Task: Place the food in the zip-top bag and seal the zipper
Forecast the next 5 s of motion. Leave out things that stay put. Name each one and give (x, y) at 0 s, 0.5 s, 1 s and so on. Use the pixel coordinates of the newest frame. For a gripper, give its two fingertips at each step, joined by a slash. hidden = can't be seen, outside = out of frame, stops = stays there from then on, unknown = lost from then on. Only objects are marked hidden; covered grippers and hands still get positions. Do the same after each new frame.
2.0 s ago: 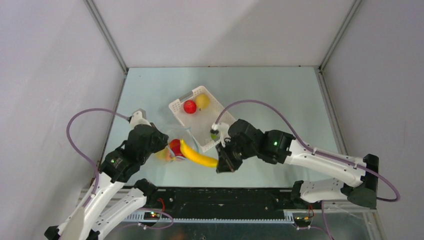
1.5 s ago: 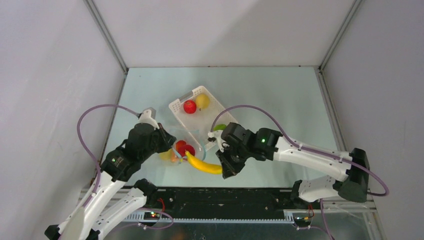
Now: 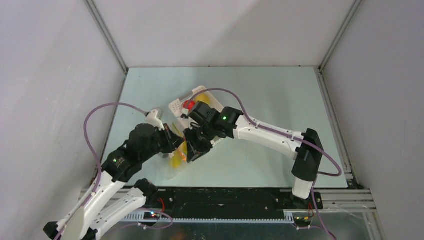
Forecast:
yellow banana: (180, 143) (180, 142) (184, 158) (179, 157) (173, 156) stops
green leaf-shaped fruit: hidden hidden (219, 131) (219, 131) (219, 131) (218, 132) (218, 133) (217, 130) (206, 129) (188, 138) (182, 148)
dark red apple: (189, 145) (192, 147) (190, 150) (185, 149) (180, 147) (178, 146) (178, 146) (179, 146) (180, 147) (182, 150) (184, 152)
small yellow pear: (175, 161) (174, 160) (170, 164) (168, 165) (166, 166) stops
dark purple fruit: (164, 155) hidden hidden hidden (164, 145) (164, 145) (164, 145) (164, 145) (166, 145) hidden hidden
robot's left gripper: (184, 139)/(184, 139) (182, 139)/(182, 139) (178, 141)/(178, 141) (167, 138)/(167, 138) (157, 139)/(157, 139) (157, 138)/(157, 138) (157, 138)/(157, 138) (157, 138)/(157, 138) (160, 138)/(160, 138) (165, 137)/(165, 137) (167, 138)/(167, 138)
robot's right gripper: (188, 161)/(191, 160) (187, 160)/(199, 156) (200, 140)/(212, 138) (205, 125)/(223, 120) (201, 127)/(218, 120) (207, 133)/(222, 125) (211, 137)/(225, 130) (211, 135)/(223, 130) (205, 121)/(213, 118) (183, 131)/(190, 127) (171, 146)/(178, 142)

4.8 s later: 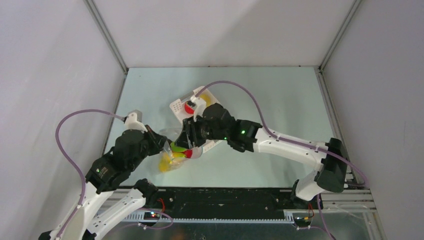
clear zip-top bag: (177, 151) (174, 152) (173, 154) (167, 154) (158, 153) (154, 151) (155, 153) stops
yellow banana: (174, 156) (170, 156) (169, 159) (161, 161) (151, 162) stops
green leaf-shaped fruit: (179, 147) (185, 150) (182, 153) (175, 152) (165, 149) (159, 146) (161, 147) (161, 149) stops
dark red apple: (184, 152) hidden (176, 154) (167, 153) (157, 153) (152, 151) (153, 152) stops
small yellow pear: (165, 165) (160, 164) (157, 166) (151, 169) (143, 171) stops
dark purple fruit: hidden hidden (167, 146) (159, 146) (148, 147) (142, 147) (144, 147) stops
robot's left gripper: (166, 137)/(166, 137) (165, 138)/(165, 138) (165, 139)/(165, 139) (157, 139)/(157, 139) (141, 139)/(141, 139) (135, 137)/(135, 137) (135, 137)/(136, 137) (135, 138)/(135, 138) (136, 138)/(136, 138) (137, 138)/(137, 138) (140, 137)/(140, 137)
robot's right gripper: (176, 143)/(182, 139) (164, 148)/(181, 141) (166, 145)/(183, 136) (178, 134)/(196, 125) (193, 112)/(212, 112) (186, 106)/(204, 109) (184, 108)/(201, 112) (183, 108)/(198, 114) (182, 105)/(197, 112) (185, 106)/(196, 112) (187, 111)/(197, 114)

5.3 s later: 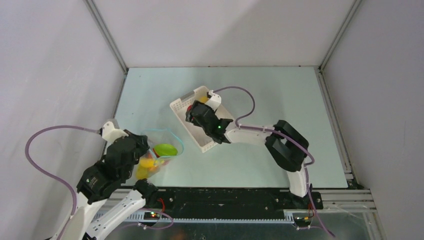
clear zip-top bag: (159, 153) (164, 153) (168, 154) (167, 156) (170, 153) (174, 152) (173, 151) (169, 152) (160, 156) stops
yellow banana: (150, 162) (156, 161) (161, 161) (161, 161) (161, 159) (164, 158) (164, 157) (163, 158) (150, 165) (156, 163) (150, 164)
green leaf-shaped fruit: (166, 150) (172, 147) (178, 150) (181, 152) (185, 156) (186, 156) (184, 157) (178, 156) (168, 155) stops
red tomato: (192, 110) (184, 121) (180, 135) (175, 146) (174, 148) (174, 147) (170, 144) (166, 146) (151, 150) (157, 149) (154, 151)
dark red apple: (154, 156) (157, 154) (163, 154) (163, 155) hidden hidden hidden (172, 157) (162, 162) (165, 160) (162, 163)
small yellow pear: (142, 172) (148, 171) (151, 171) (152, 170) (151, 163) (156, 160) (156, 161) (155, 162) (143, 172) (149, 168) (143, 171)
robot's left gripper: (145, 136)/(145, 136) (157, 134)/(157, 134) (168, 136)/(168, 136) (169, 137)/(169, 137) (173, 137)/(173, 137) (172, 137)/(172, 137) (166, 136)/(166, 136) (156, 135)/(156, 135) (146, 136)/(146, 136) stops
robot's right gripper: (188, 113)/(199, 116) (180, 127)/(191, 125) (177, 142)/(187, 139) (173, 153)/(183, 150) (166, 157)/(178, 149) (165, 155)/(181, 145) (167, 157)/(183, 146) (186, 124)/(205, 120) (193, 111)/(211, 114) (194, 108)/(211, 112) (194, 104)/(210, 109)

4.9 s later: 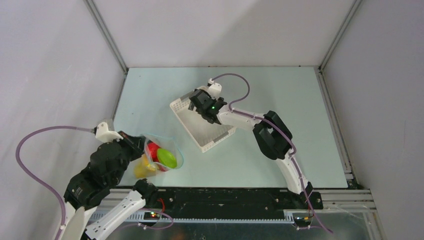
green leaf-shaped fruit: (167, 158) (171, 156) (172, 157) (172, 157) (172, 157) (172, 157) (173, 157) (175, 158) (177, 160) stops
red tomato: (154, 151) (157, 151) (158, 151) (158, 151) (159, 151) (159, 151) (160, 151) (163, 154) (164, 157) (165, 159) (166, 160)
yellow lemon: hidden hidden hidden hidden hidden (201, 107) (191, 123) (181, 154) (171, 155) stops
robot's left gripper: (144, 137)/(144, 137) (145, 138)/(145, 138) (148, 137)/(148, 137) (148, 137)/(148, 137) (149, 137)/(149, 137) (150, 138)/(150, 138) (153, 138)/(153, 138) (157, 139)/(157, 139) (162, 140)/(162, 140) stops
robot's right gripper: (194, 104)/(211, 109) (196, 103)/(211, 110) (198, 105)/(213, 112) (199, 105)/(209, 110) (200, 108)/(209, 112) (196, 112)/(207, 113) (189, 135)/(199, 129) (188, 173)/(191, 160) (174, 165)/(180, 154) (171, 164)/(179, 154) (167, 161)/(178, 152)

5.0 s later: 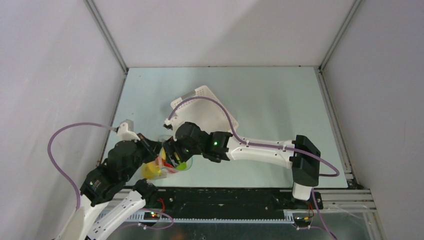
clear zip-top bag: (166, 159) (166, 159) (165, 159) (164, 159) (164, 159) (172, 158) (186, 154) (193, 149) (199, 144) (201, 143) (212, 141)
yellow banana: (154, 167) (154, 167) (153, 167) (152, 166) (152, 166) (159, 166) (177, 164) (186, 163) (189, 156) (190, 155) (202, 154)
green leaf-shaped fruit: (178, 162) (178, 162) (177, 162) (176, 162) (176, 162) (179, 163) (188, 153) (199, 150) (206, 151) (209, 151) (220, 148)
red tomato: (166, 160) (164, 156) (163, 154) (161, 153) (161, 153) (169, 151) (196, 150) (198, 144) hidden hidden hidden
yellow lemon: (170, 154) (172, 158) (172, 159) (172, 159) (172, 159) (175, 160) (178, 144) (187, 144) (197, 136) (201, 134) (210, 132)
white plastic basket: (204, 118) (204, 118) (204, 118) (204, 118) (204, 118) (204, 118) (206, 116) (210, 112) stops
dark red apple: (168, 166) (168, 166) (167, 166) (167, 166) (167, 166) (173, 169) (190, 166) (198, 165) (198, 162) (199, 161) (210, 160)
small yellow pear: (149, 172) (148, 172) (147, 172) (147, 172) (147, 172) (159, 175) (180, 174) (186, 168) (186, 164) (187, 163) (198, 162)
dark purple fruit: hidden hidden hidden hidden hidden (177, 146) (195, 142) hidden hidden hidden hidden
robot's left gripper: (162, 143)/(162, 143) (159, 144)/(159, 144) (154, 144)/(154, 144) (152, 143)/(152, 143) (152, 144)/(152, 144) (161, 142)/(161, 142) (161, 136)/(161, 136) (176, 131)/(176, 131) (177, 134)/(192, 135) (169, 144)/(184, 147) (190, 143)/(199, 150)
robot's right gripper: (166, 161)/(178, 152) (160, 163)/(176, 151) (170, 153)/(187, 142) (184, 151)/(199, 145) (185, 158)/(186, 158) (188, 154)/(188, 154) (207, 145)/(207, 145) (206, 144)/(206, 144) (207, 138)/(207, 138) (210, 138)/(210, 138) (222, 132)/(222, 132)

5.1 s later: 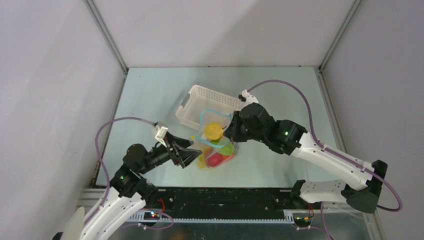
clear zip-top bag: (216, 140) (220, 141) (224, 142) (225, 143) (226, 144) (223, 149) (223, 152) (224, 156) (223, 158) (220, 159) (219, 159)
yellow banana: (207, 153) (211, 154) (214, 155) (214, 155) (213, 156) (211, 162) (210, 162) (208, 163) (207, 164) stops
green leaf-shaped fruit: (224, 147) (228, 150) (232, 151) (233, 152) (234, 152) (232, 157) (232, 159) (232, 162) (232, 162) (230, 162) (228, 164)
yellow lemon: (213, 131) (219, 133) (225, 134) (225, 135) (227, 135) (226, 140) (225, 144) (231, 146) (231, 144) (229, 144) (227, 146)
dark red apple: (215, 159) (218, 161) (222, 162) (223, 162) (224, 162) (221, 167) (221, 168) (219, 168) (217, 169) (215, 170) (213, 170)
small yellow pear: (203, 162) (205, 162) (208, 163) (209, 163) (211, 164) (208, 172) (207, 172) (206, 170) (204, 172) (202, 174) (199, 174)
robot's left gripper: (194, 142)/(202, 151) (197, 140)/(205, 152) (204, 141)/(209, 152) (207, 140)/(211, 151) (211, 147)/(212, 148) (210, 151)/(210, 151) (210, 153)/(210, 153) (209, 154)/(209, 154) (209, 152)/(209, 152) (208, 153)/(208, 153) (205, 151)/(205, 151)
robot's right gripper: (224, 133)/(224, 133) (231, 138)/(231, 138) (236, 140)/(236, 140) (237, 141)/(237, 141) (238, 141)/(238, 141) (232, 143)/(244, 138) (219, 164)/(220, 140) (207, 157)/(205, 142) (202, 157)/(199, 146) (200, 154)/(198, 147) (199, 151)/(199, 149)

